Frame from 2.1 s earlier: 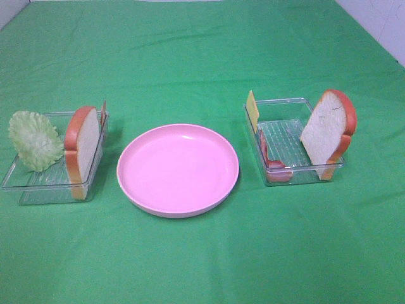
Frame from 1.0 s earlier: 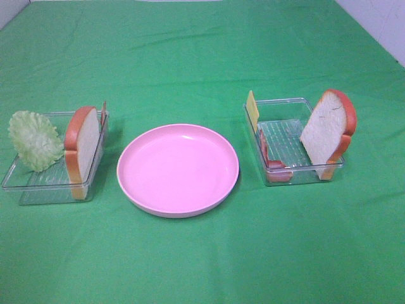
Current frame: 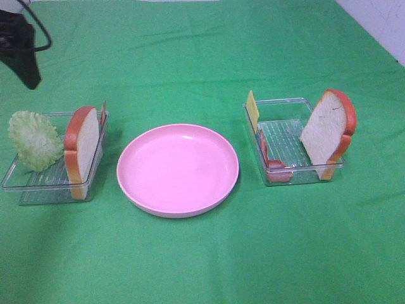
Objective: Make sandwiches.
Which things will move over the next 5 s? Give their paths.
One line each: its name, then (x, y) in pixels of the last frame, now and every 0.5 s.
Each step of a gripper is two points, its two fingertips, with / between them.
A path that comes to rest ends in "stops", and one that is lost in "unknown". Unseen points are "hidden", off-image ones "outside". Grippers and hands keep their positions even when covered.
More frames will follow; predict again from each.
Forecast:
white bread slice: (82, 151) (82, 151) (82, 151) (82, 151) (82, 151) (80, 152) (78, 148) (79, 108) (104, 90) (151, 112) (178, 134)
left gripper: (0, 85)/(33, 89) (41, 113)/(104, 117) (52, 134)/(115, 138) (57, 143)/(109, 148) (65, 143)/(99, 148) (68, 143)/(89, 148) (67, 138)/(85, 143) (65, 98)/(84, 101) (89, 83)/(107, 82) (135, 110)/(152, 105) (162, 134)/(178, 128)

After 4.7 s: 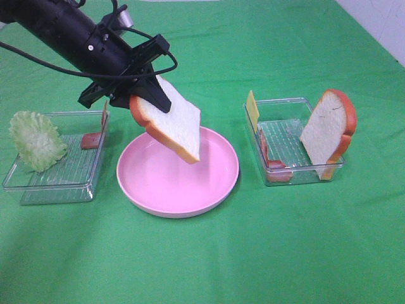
white bread slice: (167, 119) (183, 142) (192, 152) (193, 155) (188, 162) (177, 171) (174, 174) stops
left gripper: (151, 118)/(167, 112) (167, 142)/(183, 136) (176, 153)/(192, 147) (177, 155)/(193, 150) (166, 160)/(196, 152) (133, 158)/(178, 153) (106, 124)/(156, 124) (45, 92)/(87, 93) (0, 88)/(34, 91) (0, 122)/(34, 124) (3, 134)/(35, 137)

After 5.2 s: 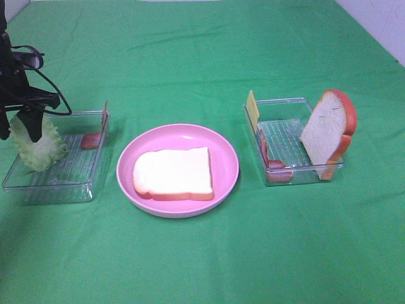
green lettuce leaf: (37, 141) (37, 141) (37, 141) (39, 125) (42, 109) (94, 65) (148, 77) (193, 132) (197, 161) (187, 167) (181, 170)
left gripper: (4, 139)/(35, 142) (11, 141)/(31, 141) (13, 141)/(30, 141) (19, 121)/(33, 123) (25, 101)/(37, 106) (79, 59)/(88, 63) (135, 74)/(143, 77) (183, 131)/(189, 134) (184, 157)/(190, 161) (161, 158)/(177, 162) (140, 141)/(170, 149)

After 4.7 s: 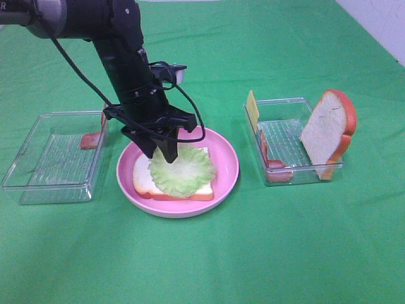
bacon strip: (99, 129) (99, 129) (99, 129) (99, 129) (99, 129) (99, 129) (99, 129) (99, 129) (99, 118) (99, 97) (99, 76)
left gripper: (151, 158)/(171, 163) (130, 126)/(168, 137) (109, 95)/(166, 111) (58, 81)/(120, 93) (63, 103)/(122, 111) (72, 116)/(129, 121) (77, 119)/(126, 123) (80, 120)/(119, 122) (84, 109)/(112, 110) (88, 87)/(106, 88) (92, 65)/(99, 66)

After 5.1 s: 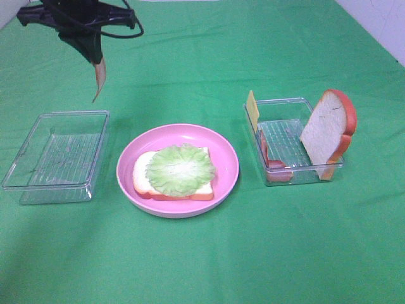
bacon strip: (99, 73) (165, 82) (199, 112) (215, 150) (186, 156) (183, 165) (176, 166) stops
left gripper: (93, 62)/(98, 63) (154, 71)/(160, 72) (189, 101)/(195, 102) (207, 140)/(212, 141) (166, 142)/(171, 143) (161, 152)/(169, 154) (128, 145)/(184, 162) (54, 100)/(96, 110) (0, 66)/(25, 70) (0, 60)/(7, 63) outside

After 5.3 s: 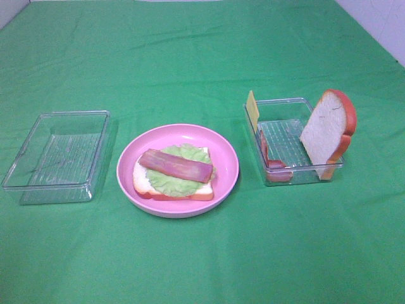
right gripper: outside outside outside outside outside (390, 149)/(404, 149) (337, 119)/(385, 119) (271, 107)/(337, 108) (241, 113)/(303, 118) (236, 133)/(293, 135) (238, 149)/(292, 147)

